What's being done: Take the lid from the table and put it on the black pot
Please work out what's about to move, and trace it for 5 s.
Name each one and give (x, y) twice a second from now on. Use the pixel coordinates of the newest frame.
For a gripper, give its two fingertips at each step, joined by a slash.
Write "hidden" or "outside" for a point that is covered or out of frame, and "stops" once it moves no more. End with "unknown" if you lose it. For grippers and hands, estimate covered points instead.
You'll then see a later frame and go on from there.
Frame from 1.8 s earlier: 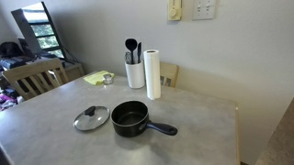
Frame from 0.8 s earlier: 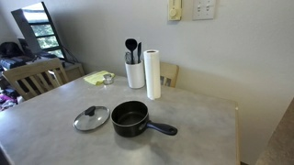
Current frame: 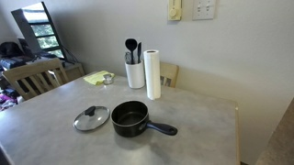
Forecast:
gripper: outside outside outside (24, 106)/(15, 101) (68, 104)/(50, 102) (73, 104)/(55, 101) (80, 105)/(63, 103) (101, 101)/(86, 100) (104, 103)/(89, 102) (104, 108)/(89, 107) (97, 110)/(82, 108)

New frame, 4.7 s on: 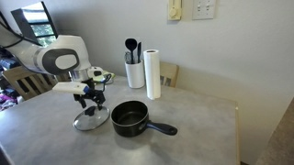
glass lid with black knob: (91, 118) (91, 118) (91, 118) (90, 110) (98, 90) (114, 83) (128, 92) (130, 103) (126, 109) (121, 114) (124, 113)
gripper: (101, 109)/(86, 108) (97, 112)/(82, 110) (96, 113)/(88, 112) (94, 103)/(87, 104) (100, 83)/(94, 84) (116, 75)/(109, 77) (133, 83)/(126, 85) (134, 100)/(126, 102) (132, 106)/(124, 107) (127, 107)/(118, 108) (126, 105)/(118, 105)

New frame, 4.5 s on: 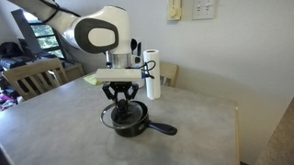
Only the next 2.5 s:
glass lid with black knob: (121, 115) (124, 113) (126, 112) (128, 111) (130, 111) (131, 112)
gripper: (127, 107)/(118, 108) (126, 105)/(117, 106) (129, 103)/(121, 103) (133, 104)/(125, 104) (136, 105)/(127, 105) (139, 105)/(126, 107)

